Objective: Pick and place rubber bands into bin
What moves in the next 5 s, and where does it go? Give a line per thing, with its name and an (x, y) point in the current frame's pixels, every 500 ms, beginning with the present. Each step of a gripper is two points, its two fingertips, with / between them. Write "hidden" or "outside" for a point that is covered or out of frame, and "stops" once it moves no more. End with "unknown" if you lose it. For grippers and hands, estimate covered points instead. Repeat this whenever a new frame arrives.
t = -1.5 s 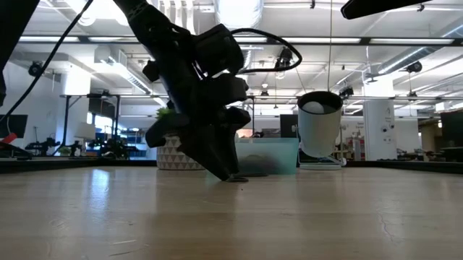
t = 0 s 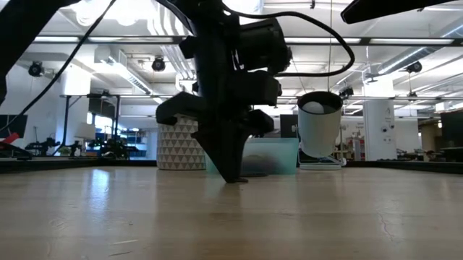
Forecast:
dark rubber band: (245, 178) (242, 140) (239, 102) (237, 64) (237, 110) (239, 142) (244, 159) stops
robot's left gripper: (212, 227)/(212, 228) (203, 192)/(203, 192) (217, 61)/(217, 61) (230, 35)/(230, 35) (238, 82)/(238, 82) (236, 114)/(236, 115) (240, 88)/(240, 90) outside outside outside outside
robot's right gripper: (345, 20)/(343, 19) (345, 20)/(343, 19) (345, 19)/(343, 18) (345, 19)/(342, 18) (345, 20)/(342, 20) (344, 25)/(342, 24) (344, 27)/(341, 26) outside outside outside outside

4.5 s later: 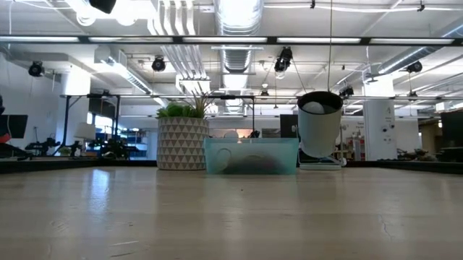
robot's left gripper: outside outside (110, 30)/(103, 26) (120, 63)/(113, 60) (117, 70)/(110, 67) (119, 79)/(111, 78) (119, 87)/(112, 85) stops
robot's right gripper: outside outside (364, 23)/(361, 26) (369, 54)/(365, 57) (371, 60)/(367, 63) (370, 68)/(366, 71) stops

